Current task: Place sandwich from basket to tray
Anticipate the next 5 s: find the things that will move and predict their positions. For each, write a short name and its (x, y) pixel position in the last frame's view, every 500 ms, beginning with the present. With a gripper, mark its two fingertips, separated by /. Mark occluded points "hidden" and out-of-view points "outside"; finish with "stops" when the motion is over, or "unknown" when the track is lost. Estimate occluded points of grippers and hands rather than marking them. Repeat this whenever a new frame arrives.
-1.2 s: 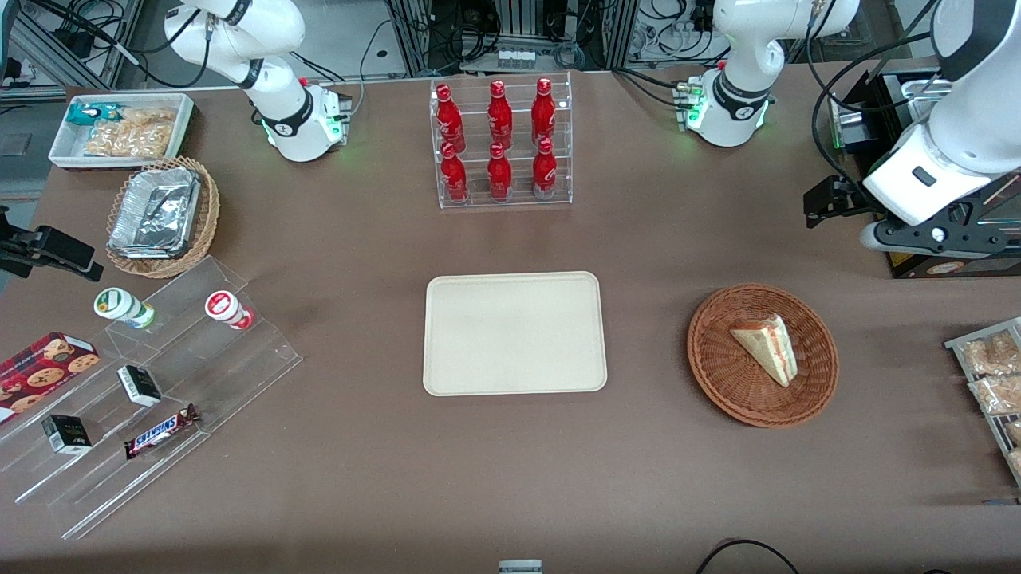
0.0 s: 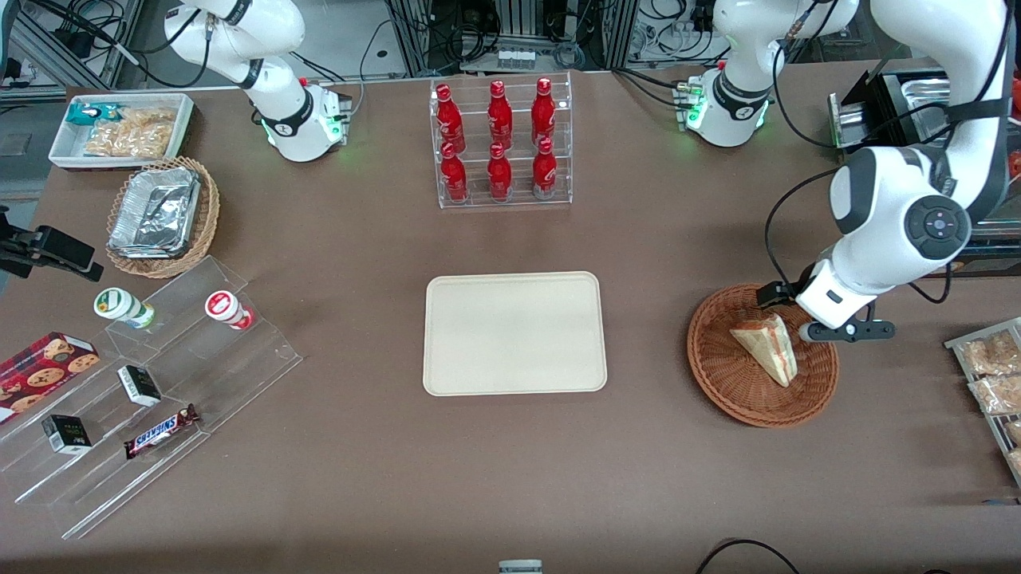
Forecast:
triangular sandwich: (769, 348) (769, 348) (769, 348) (762, 348) (720, 347) (679, 346) (596, 338) (542, 333) (526, 330) stops
gripper: (765, 306)/(814, 304) (753, 324)/(794, 308) (764, 342)/(797, 319) (758, 346)/(779, 327) (764, 344)/(773, 339) (717, 322)/(725, 322) (592, 315)/(599, 314) (538, 313)/(545, 312) (523, 316)/(535, 314) (505, 319)/(548, 313) (579, 295)/(629, 286)

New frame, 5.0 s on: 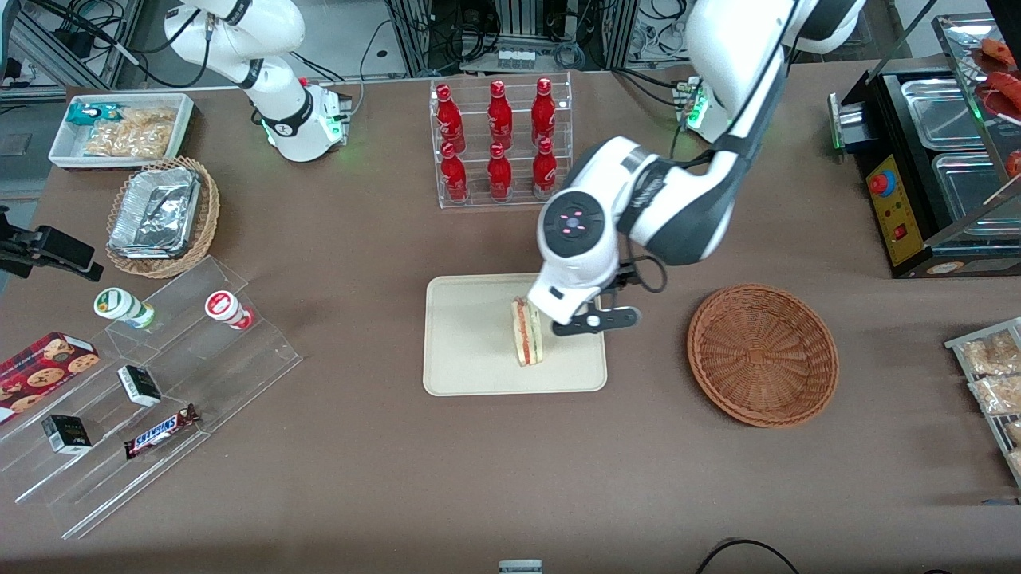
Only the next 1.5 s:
gripper: (571, 294)/(621, 286) (643, 314)/(693, 297) (711, 282)/(767, 271) (804, 223)/(867, 224)

